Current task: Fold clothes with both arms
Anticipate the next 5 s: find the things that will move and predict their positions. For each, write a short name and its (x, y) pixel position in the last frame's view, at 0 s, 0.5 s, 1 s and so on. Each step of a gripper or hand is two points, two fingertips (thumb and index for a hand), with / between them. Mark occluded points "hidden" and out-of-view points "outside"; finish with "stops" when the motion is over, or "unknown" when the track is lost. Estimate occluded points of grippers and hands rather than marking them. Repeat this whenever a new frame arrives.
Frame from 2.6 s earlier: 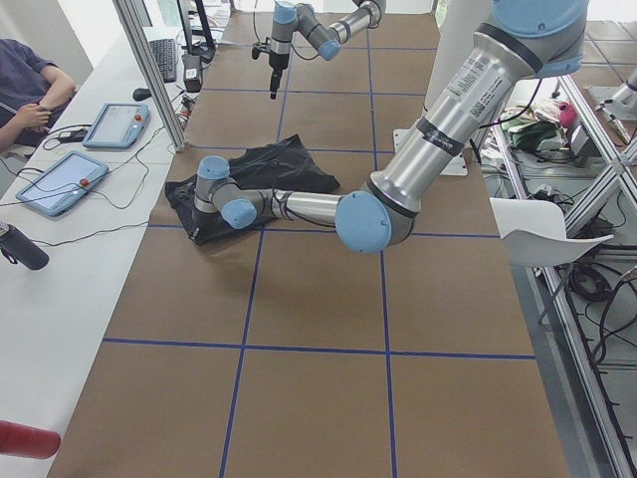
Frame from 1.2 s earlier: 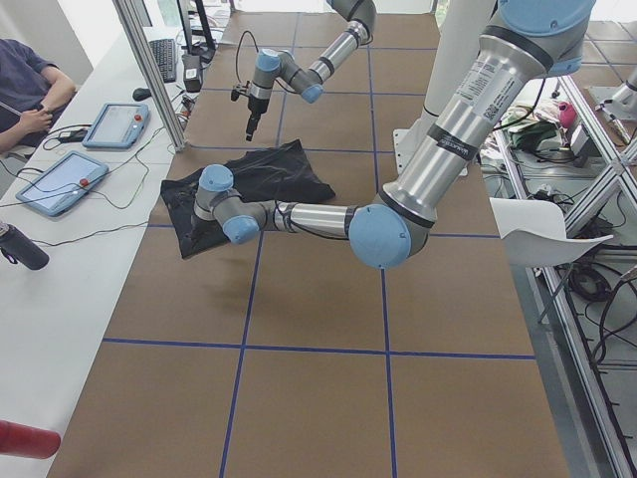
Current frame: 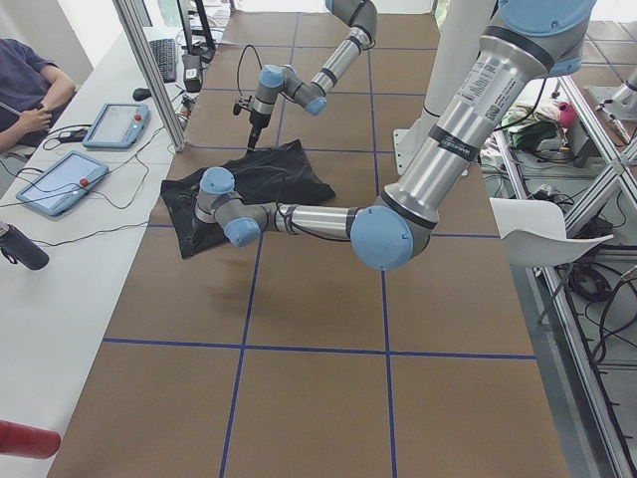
black garment: (245, 193) (245, 193) (245, 193) (245, 193) (249, 191) (258, 185) (266, 179) (275, 173) (284, 167) stops
robot's right gripper: (249, 152)/(253, 144) (251, 154)/(253, 146) (252, 155)/(254, 148) (252, 154)/(254, 150) (255, 155)/(255, 154) (259, 154)/(259, 153) (282, 141)/(282, 141) (302, 130)/(302, 130) (306, 130)/(306, 128) (306, 133)/(307, 123) (326, 137)/(323, 122)

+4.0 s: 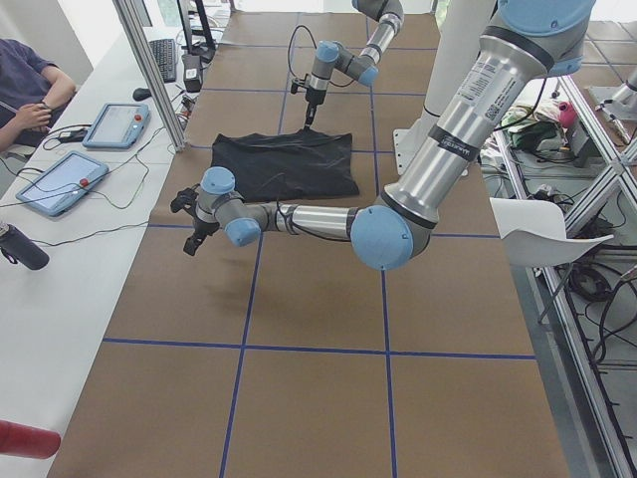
robot's left gripper: (192, 253)/(209, 235) (192, 253)/(209, 235) (192, 253)/(209, 235) (192, 253)/(209, 235) (192, 253)/(209, 235) (192, 253)/(209, 235) (192, 253)/(209, 235) (192, 253)/(209, 235) (192, 252)/(209, 234) (207, 242)/(221, 221) (261, 220)/(268, 197)
robot's right gripper: (306, 130)/(306, 129) (306, 133)/(306, 123) (325, 137)/(321, 123) (341, 138)/(334, 125) (340, 138)/(336, 131) (339, 136)/(338, 134) (337, 133)/(337, 133) (343, 122)/(343, 122) (348, 122)/(347, 121) (330, 116)/(326, 104) (314, 103)/(312, 91)

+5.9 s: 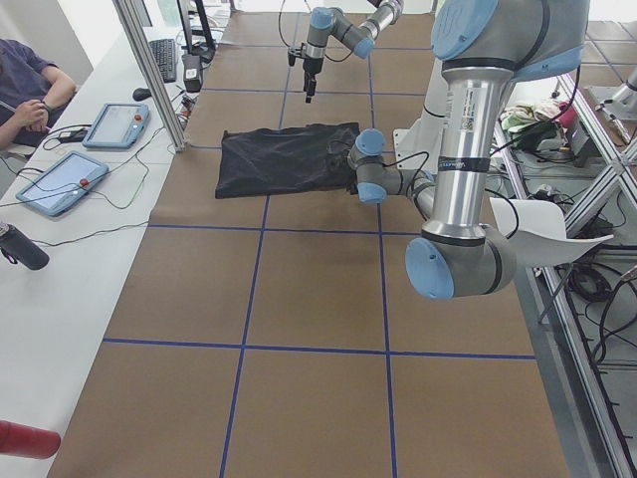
person's left hand: (31, 105)/(24, 114) (31, 105)/(24, 114) (31, 105)/(24, 114) (31, 105)/(24, 114) (31, 105)/(24, 114) (31, 105)/(24, 114) (31, 105)/(24, 114) (30, 105)/(23, 113) (28, 104)/(21, 113) (27, 106)/(22, 115) (29, 115)/(33, 124)
person's right hand: (39, 102)/(47, 114) (39, 102)/(47, 114) (39, 102)/(47, 114) (39, 102)/(47, 114) (39, 102)/(47, 114) (39, 102)/(47, 114) (39, 102)/(47, 114) (39, 102)/(47, 113) (41, 101)/(49, 110) (43, 104)/(51, 111) (46, 119)/(55, 121)
robot's left gripper: (348, 189)/(343, 167) (357, 185)/(352, 164) (363, 182)/(357, 164) (363, 184)/(357, 167) (361, 180)/(358, 173) stops
robot's right gripper: (308, 101)/(305, 91) (307, 101)/(305, 90) (307, 101)/(305, 91) (307, 101)/(305, 91) (307, 101)/(305, 90) (307, 104)/(305, 93) (304, 121)/(304, 111) (308, 131)/(309, 121) (311, 133)/(311, 124) stops

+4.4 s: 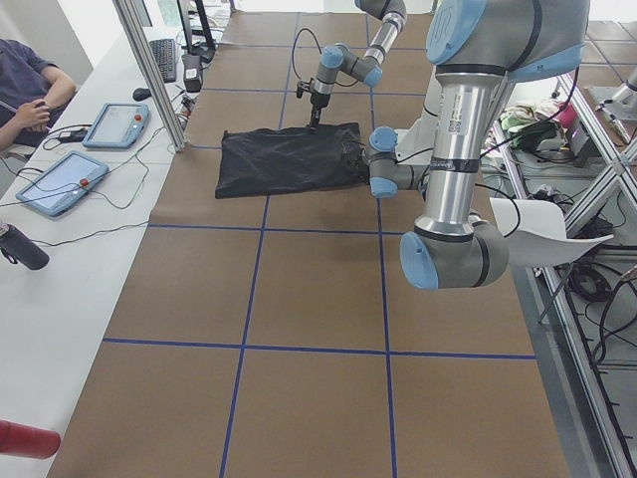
black garment: (292, 160) (292, 160) (297, 156) (304, 151) (311, 145) (306, 143) (295, 143) (284, 142) (272, 142) (262, 141) (255, 139)
person's left hand: (27, 104)/(20, 113) (28, 112)/(30, 122) outside outside outside outside outside outside outside outside outside
person's right hand: (42, 101)/(50, 109) (45, 115)/(54, 119) (48, 121)/(57, 121) outside outside outside outside outside outside outside outside
robot's left gripper: (360, 176)/(360, 175) (360, 176)/(360, 175) (361, 175)/(360, 174) (365, 168)/(365, 167) (374, 160)/(374, 160) (363, 155)/(363, 154) (328, 134)/(328, 134) (289, 131)/(289, 130) (252, 131)/(252, 130) (235, 138)/(235, 138) (223, 138)/(223, 138)
robot's right gripper: (311, 132)/(311, 125) (311, 129)/(311, 128) (316, 125)/(316, 125) (337, 120)/(337, 120) (348, 116)/(348, 116) (343, 115)/(343, 114) (323, 110)/(323, 109) (298, 114)/(298, 113) (281, 109)/(281, 108) (273, 112)/(273, 111) (268, 111)/(269, 110)

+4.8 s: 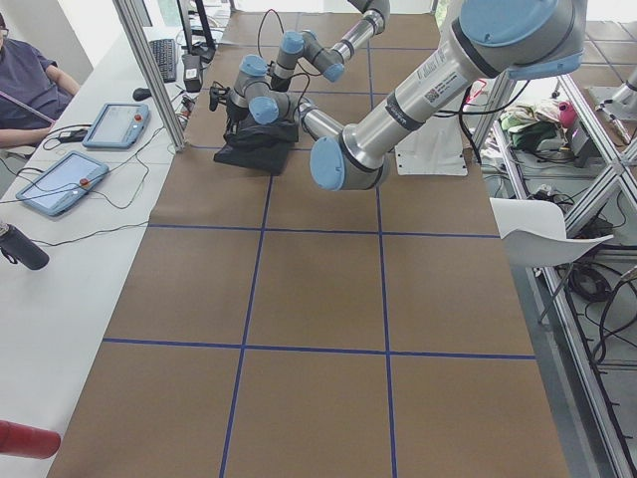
robot's left gripper: (227, 138)/(227, 137) (221, 137)/(221, 136) (220, 134)/(218, 120) (224, 148)/(228, 128) (227, 173)/(234, 153) (228, 179)/(235, 159) stops
robot's right gripper: (271, 112)/(271, 112) (264, 108)/(265, 107) (255, 106)/(256, 103) (250, 101)/(253, 92) (263, 115)/(264, 104) (278, 131)/(278, 116) (278, 134)/(277, 124) (270, 136)/(270, 136) (256, 127)/(256, 127) (235, 117)/(235, 117) (214, 116)/(214, 116)

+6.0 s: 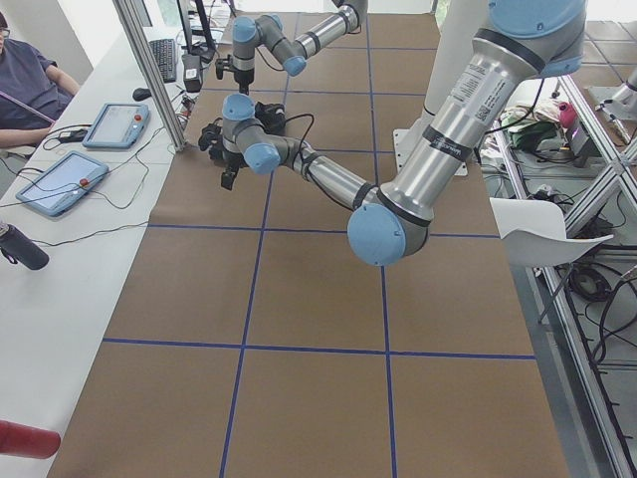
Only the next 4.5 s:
robot's left gripper: (229, 187)/(239, 167) (229, 216)/(244, 196) (226, 230)/(244, 210) (226, 228)/(243, 208) stops
robot's right gripper: (243, 112)/(243, 102) (268, 88)/(266, 75) (272, 92)/(269, 78) (262, 111)/(257, 100) (263, 113)/(260, 106) (259, 106)/(259, 106) (249, 99)/(249, 98) (229, 98)/(229, 98) (222, 95)/(222, 90) (222, 99)/(222, 87)

